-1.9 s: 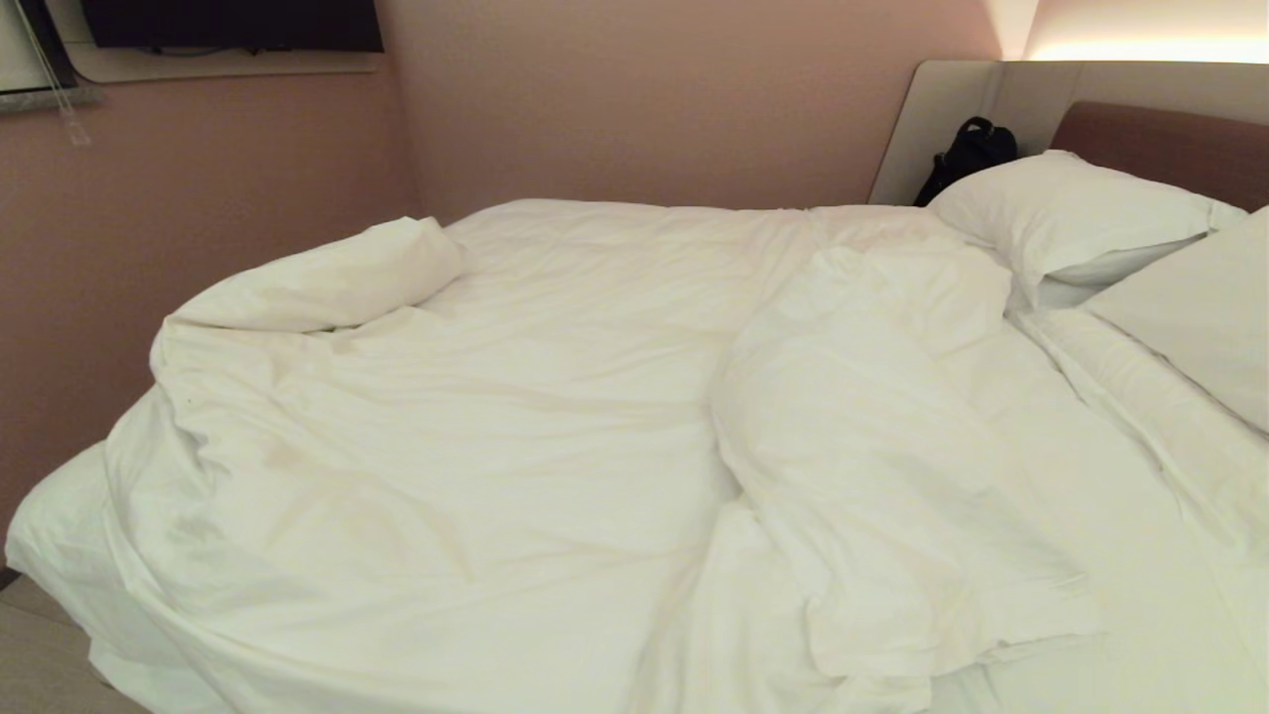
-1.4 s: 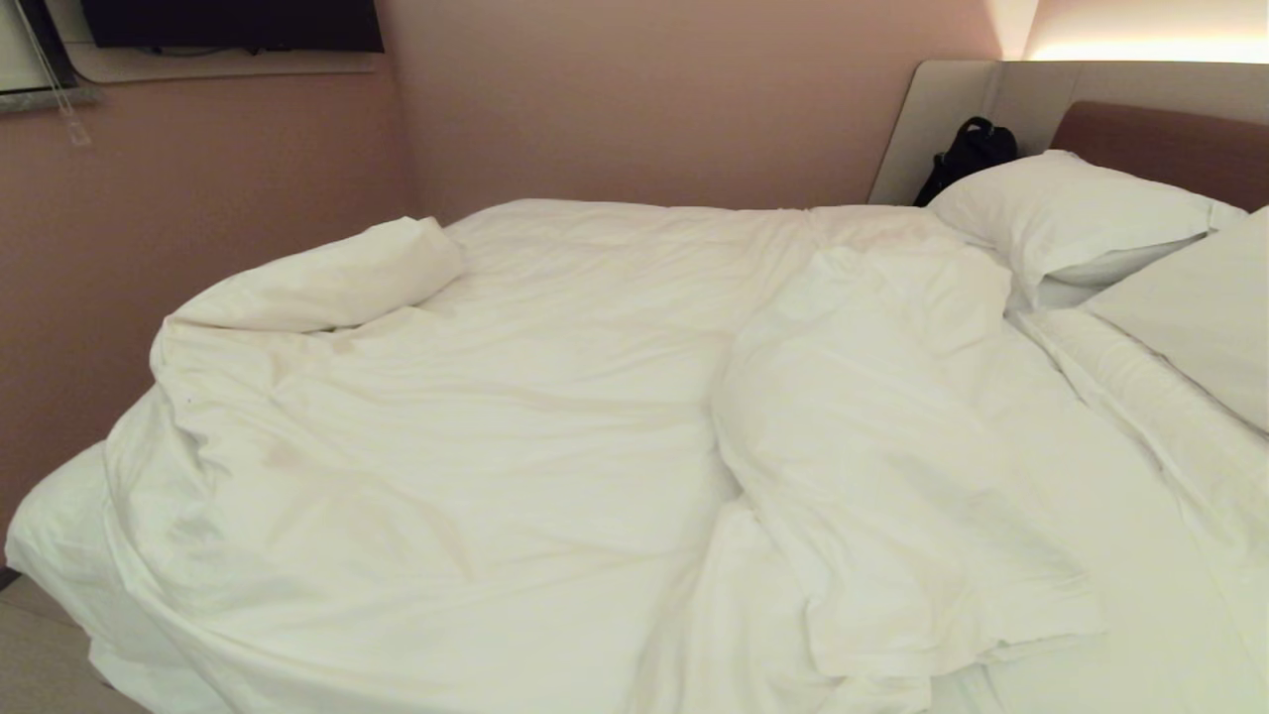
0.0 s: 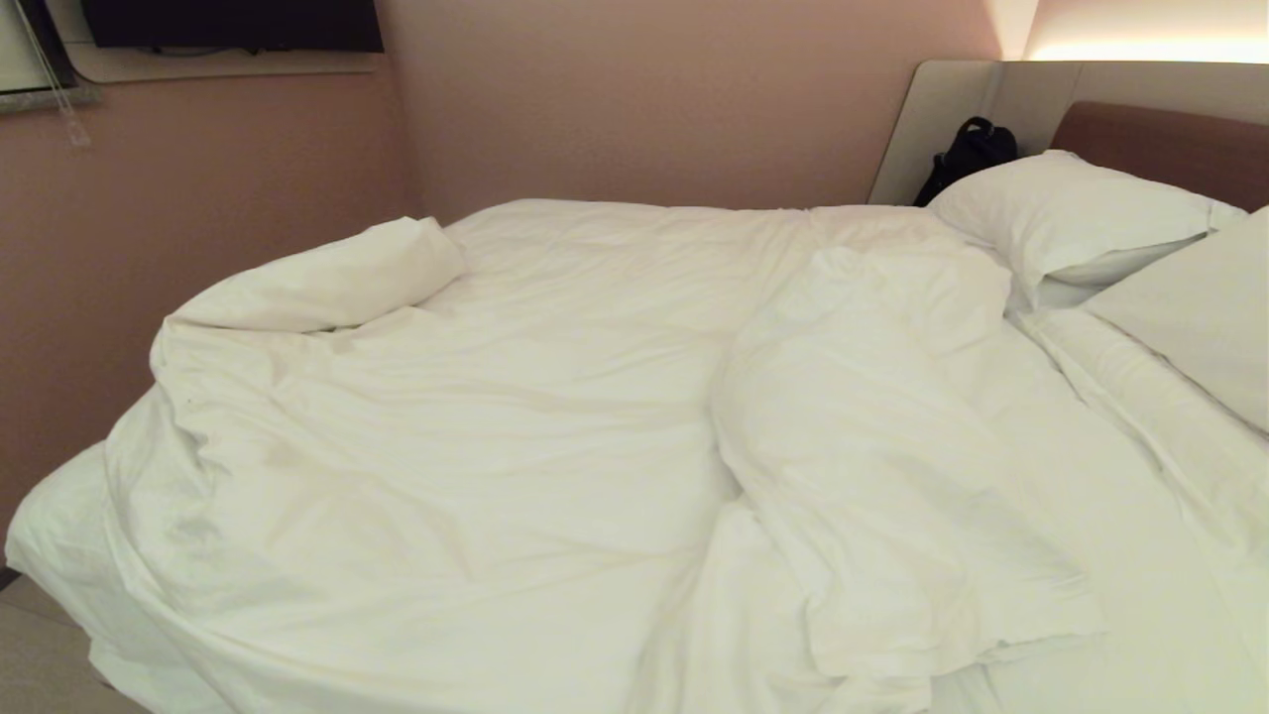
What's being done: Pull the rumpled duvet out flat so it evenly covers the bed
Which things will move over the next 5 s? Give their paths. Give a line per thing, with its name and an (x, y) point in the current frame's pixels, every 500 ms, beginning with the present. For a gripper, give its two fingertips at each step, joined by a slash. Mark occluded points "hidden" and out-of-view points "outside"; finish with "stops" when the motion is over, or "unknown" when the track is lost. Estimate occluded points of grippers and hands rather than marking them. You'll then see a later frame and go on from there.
robot's right gripper: outside outside outside outside (1178, 608)/(1178, 608) (1109, 552)/(1109, 552) (1097, 567)/(1098, 567) (1080, 581)/(1110, 593) (1054, 584)/(1095, 602) (1011, 589)/(1051, 604) (1000, 595)/(1034, 606)

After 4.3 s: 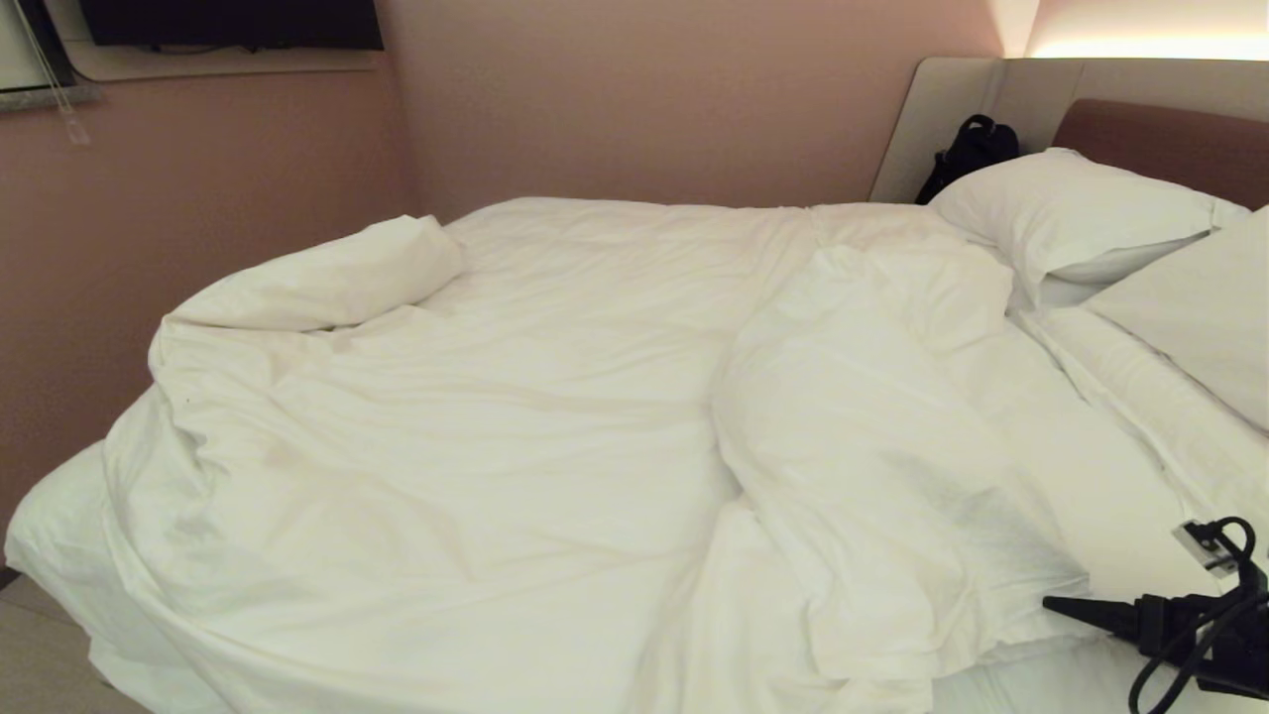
white duvet: (591, 472) (591, 472) (592, 472) (605, 472) (631, 472) (659, 474) (673, 479) stops
robot's right gripper: (1028, 586)/(1069, 603) (996, 593)/(1036, 606) (1014, 593)/(1028, 597) (1065, 579)/(1065, 579) (1175, 545)/(1175, 545) outside outside outside outside outside outside

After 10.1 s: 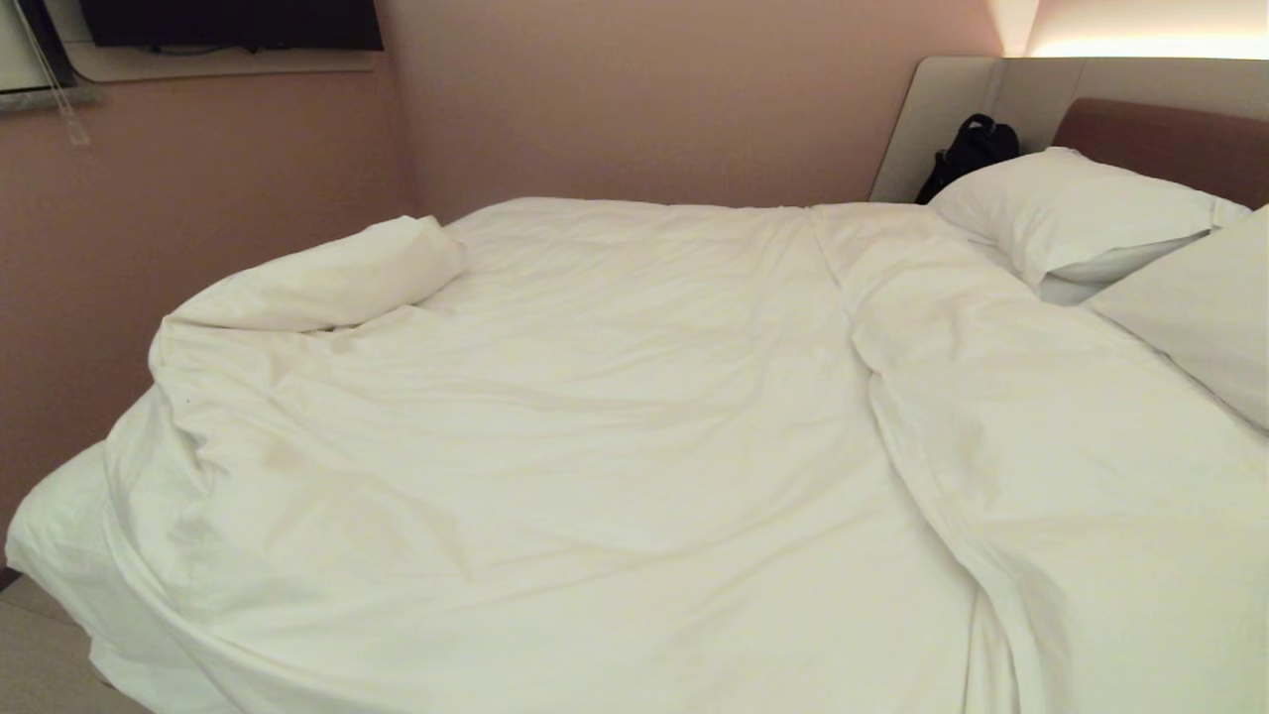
robot's right gripper: outside (1254, 527)/(1262, 576) (1212, 551)/(1229, 594) (1233, 577)/(1238, 591) (1252, 616)/(1252, 617) (1242, 671)/(1243, 672) (1235, 653)/(1266, 685) outside outside outside (1167, 585)/(1167, 585)

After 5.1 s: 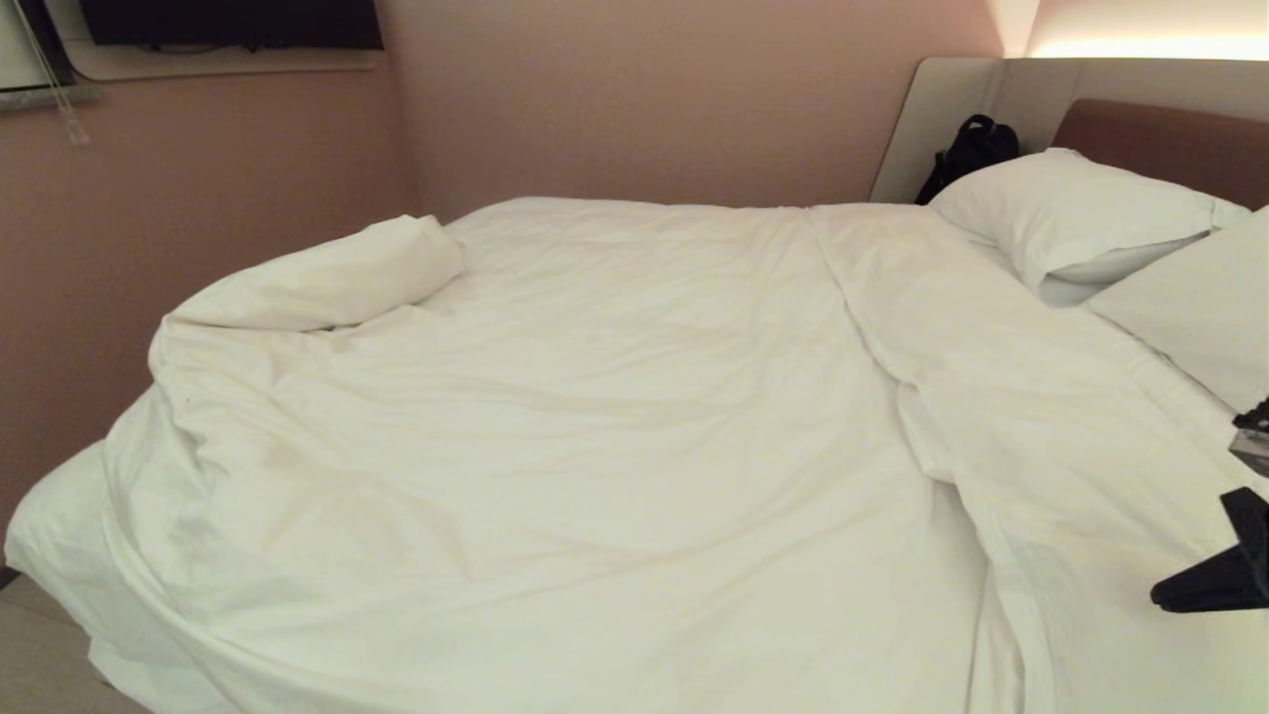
robot's right gripper: (1145, 583)/(1146, 583) (1126, 567)/(1126, 567) (1096, 639)/(1096, 639) (1108, 700)/(1109, 700) outside outside outside outside outside (1180, 390)/(1181, 390) (1153, 524)/(1154, 525)

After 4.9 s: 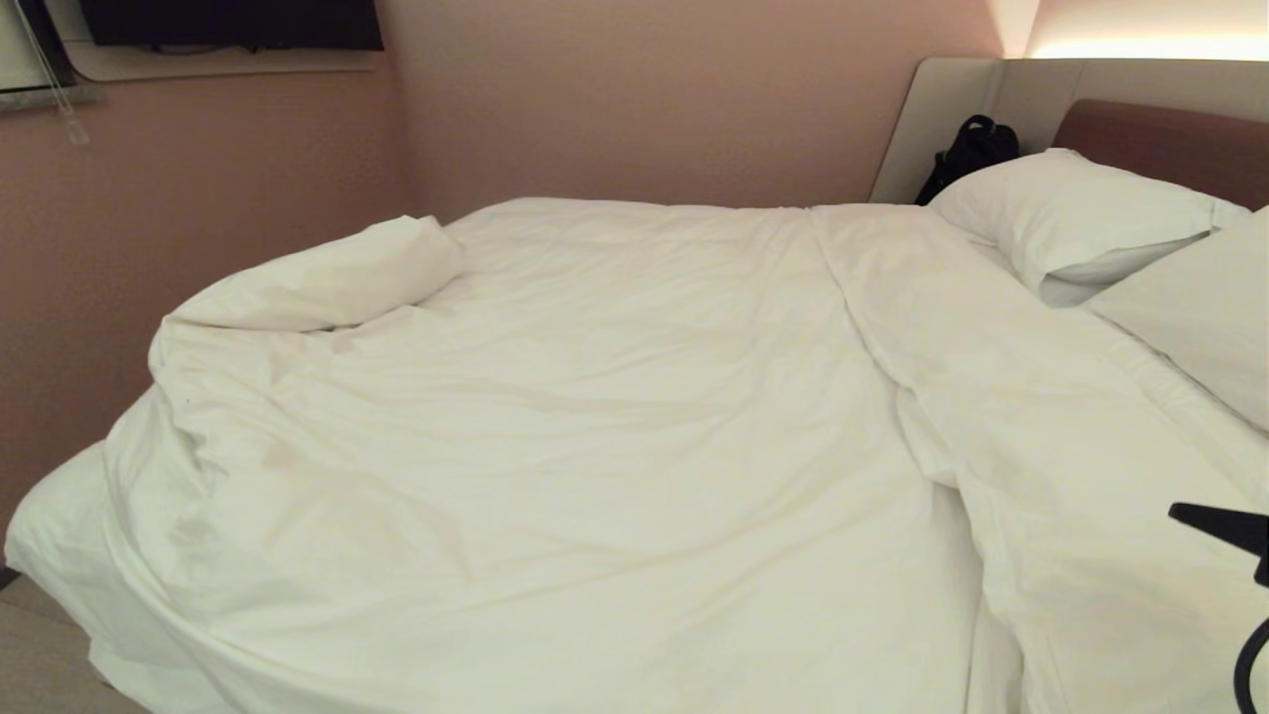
robot's right gripper: (1161, 481)/(1161, 481) (1151, 614)/(1151, 614) (1155, 657)/(1156, 657) (1171, 617)/(1171, 617) outside outside outside outside outside outside outside

